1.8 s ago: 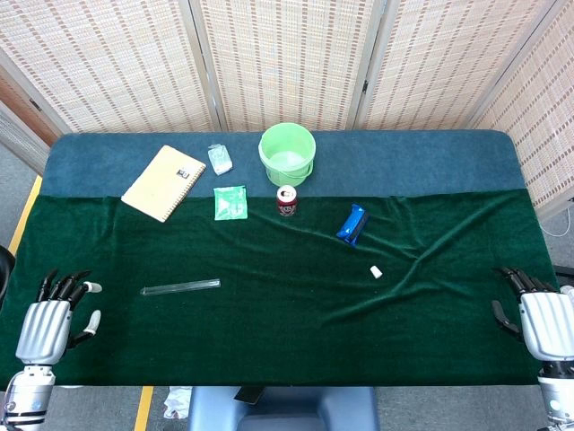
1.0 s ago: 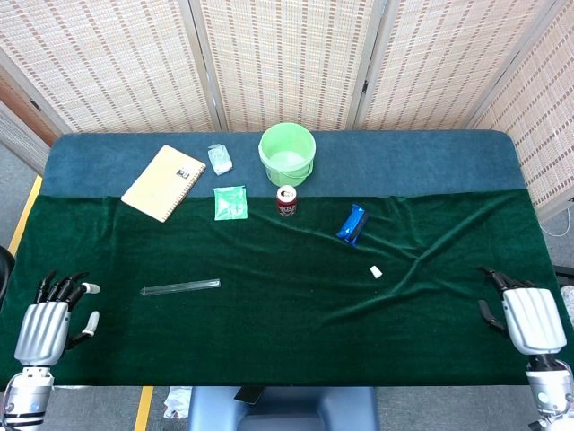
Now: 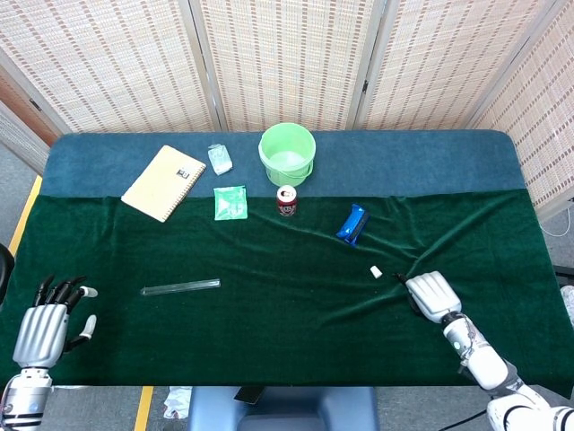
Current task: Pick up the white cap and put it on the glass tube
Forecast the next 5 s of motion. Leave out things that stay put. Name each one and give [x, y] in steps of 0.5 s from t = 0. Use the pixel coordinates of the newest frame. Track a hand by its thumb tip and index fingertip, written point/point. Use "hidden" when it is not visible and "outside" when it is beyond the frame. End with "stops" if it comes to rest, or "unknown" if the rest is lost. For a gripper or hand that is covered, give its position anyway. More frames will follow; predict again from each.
right hand: [411, 295]/[395, 275] [397, 295]/[381, 274] [393, 286]/[375, 266] [392, 283]/[374, 260] [391, 282]/[374, 254] [383, 287]/[373, 250] [375, 287]/[376, 249] [379, 276]/[373, 248] [377, 271]/[368, 250] stops

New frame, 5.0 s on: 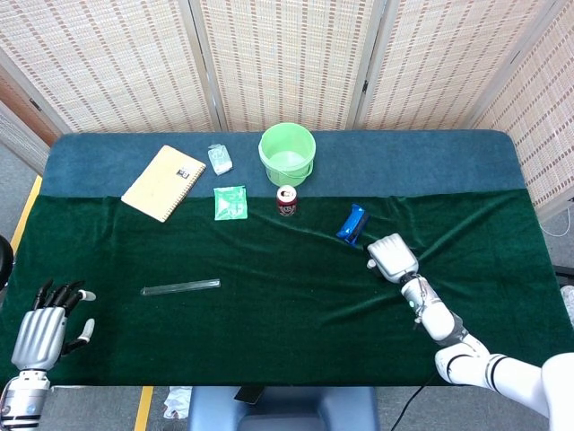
white cap: [371, 263] [369, 263] [381, 258] [401, 255] [409, 256] [409, 258] [408, 258] [408, 259] [407, 258] [378, 263] [327, 278]
clear glass tube: [181, 287] [181, 287] [181, 287] [181, 287] [181, 287] [181, 287] [181, 287] [180, 286] [181, 285] [195, 283] [224, 294]
left hand: [91, 320]/[95, 297] [93, 316]/[96, 293] [117, 299]/[123, 277] [163, 293]/[170, 272] [188, 298]/[196, 279] [186, 294]/[190, 278] [182, 293]/[185, 280] [179, 292]/[182, 281] [180, 291]/[183, 281] [199, 289]/[201, 278] [230, 300]/[233, 288]
right hand: [374, 268]/[367, 252] [374, 268]/[367, 254] [386, 263]/[380, 250] [406, 261]/[401, 247] [414, 262]/[409, 249] [413, 263]/[409, 251] [413, 264]/[409, 251] [413, 264]/[409, 251] [413, 263]/[408, 251] [384, 268]/[378, 255] [334, 284]/[325, 270]

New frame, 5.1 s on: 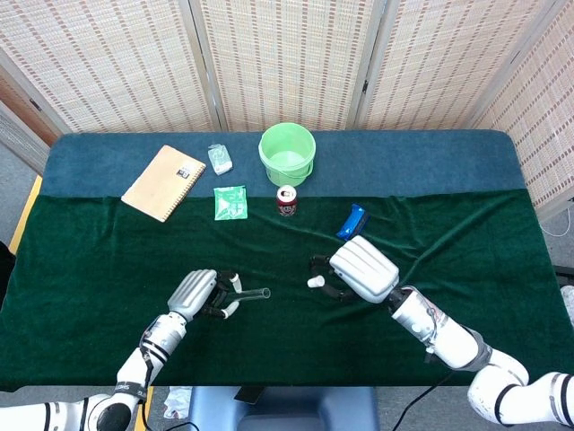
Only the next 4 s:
white cap: [316, 282] [291, 299] [286, 300] [281, 301] [277, 298] [273, 298] [261, 296] [251, 301] [254, 305]
clear glass tube: [231, 297] [245, 307] [245, 307] [242, 306] [236, 302] [231, 299] [218, 292] [211, 289] [216, 291]
left hand: [237, 303]/[239, 291] [253, 312]/[257, 301] [254, 312]/[257, 301] [252, 311]/[255, 299] [248, 308]/[250, 297] [243, 305]/[245, 295] [229, 299]/[231, 289] [215, 295]/[218, 286] [215, 298]/[221, 285]
right hand: [323, 288]/[314, 273] [299, 304]/[289, 288] [295, 307]/[282, 287] [289, 306]/[275, 288] [285, 304]/[271, 286] [284, 304]/[259, 273] [295, 296]/[264, 251] [342, 277]/[317, 229] [370, 277]/[357, 224]

